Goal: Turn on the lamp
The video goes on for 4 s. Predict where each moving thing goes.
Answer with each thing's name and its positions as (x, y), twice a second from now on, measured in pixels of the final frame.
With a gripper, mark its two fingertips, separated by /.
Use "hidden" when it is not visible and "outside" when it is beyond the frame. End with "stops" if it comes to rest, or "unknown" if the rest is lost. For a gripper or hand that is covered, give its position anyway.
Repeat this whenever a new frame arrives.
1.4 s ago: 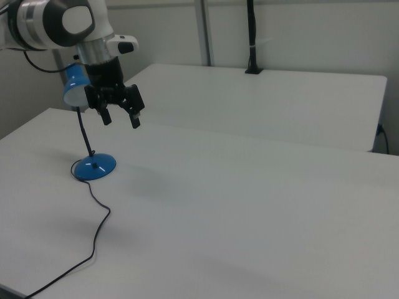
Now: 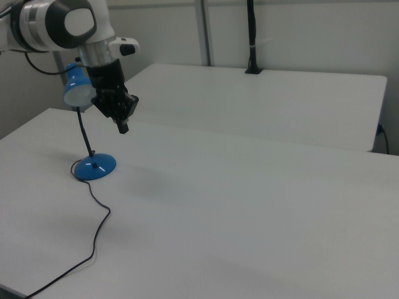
gripper: (125, 132)/(125, 132) (124, 138)/(124, 138) (109, 160)/(108, 160) (99, 161)/(98, 161) (94, 162)/(94, 162) (95, 161)/(94, 161) (103, 160)/(103, 160) (126, 143)/(125, 143) (135, 137)/(115, 134)

